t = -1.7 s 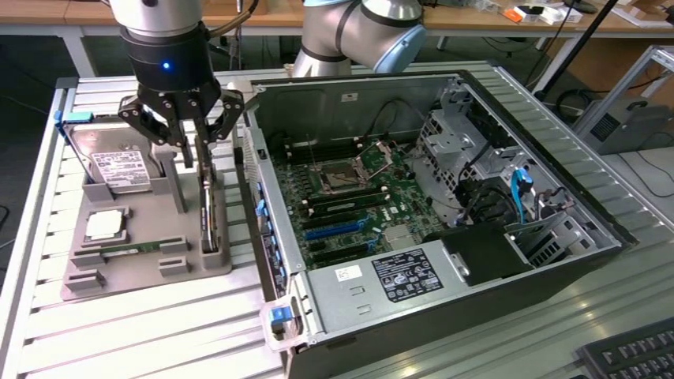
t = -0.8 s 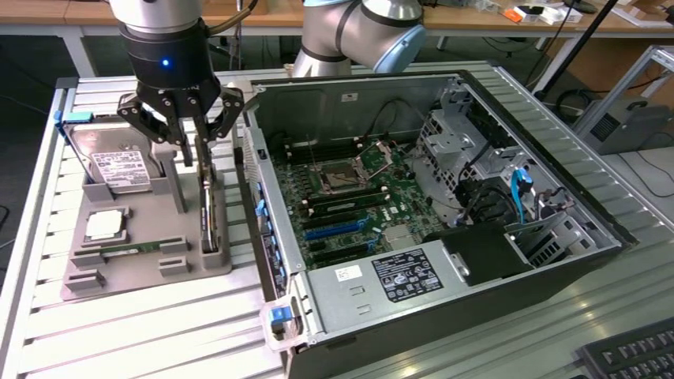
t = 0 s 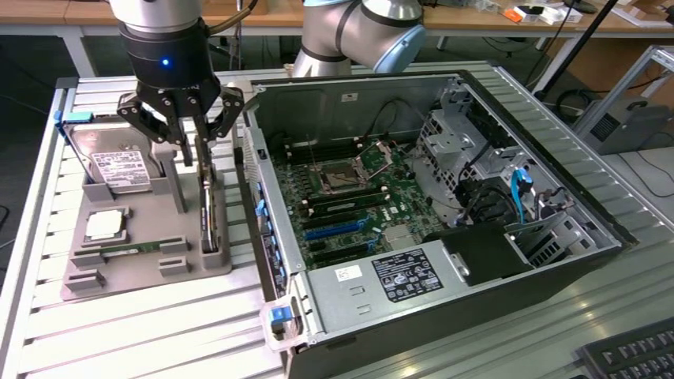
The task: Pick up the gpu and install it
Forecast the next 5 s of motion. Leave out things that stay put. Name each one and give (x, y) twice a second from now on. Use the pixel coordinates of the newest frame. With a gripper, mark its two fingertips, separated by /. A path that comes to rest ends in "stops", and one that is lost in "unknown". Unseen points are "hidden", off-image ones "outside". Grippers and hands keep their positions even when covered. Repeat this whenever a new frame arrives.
gripper: (204, 160)/(188, 161) (204, 159)/(188, 160) (204, 159)/(188, 160) (204, 161)/(188, 163) (205, 166)/(189, 168) (206, 171)/(190, 173) (208, 183)/(193, 184) (213, 189)/(198, 191) (215, 195)/(200, 197) stops

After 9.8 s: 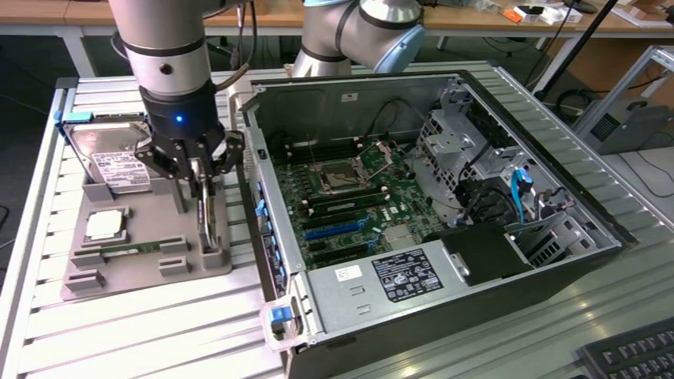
graphics card: (205, 205) (203, 198) (201, 191) (199, 184) (196, 177) (193, 166) (190, 148) (187, 135) (186, 131) (192, 134) (210, 136)
gripper: (209, 191)/(196, 192) (208, 188)/(196, 189) (207, 182)/(194, 183) (206, 173)/(192, 174) (203, 159)/(189, 160) (200, 146)/(186, 147) (197, 128)/(182, 129) (193, 106)/(177, 107) (193, 105)/(176, 106) (199, 108)/(182, 109) (216, 111)/(200, 111)

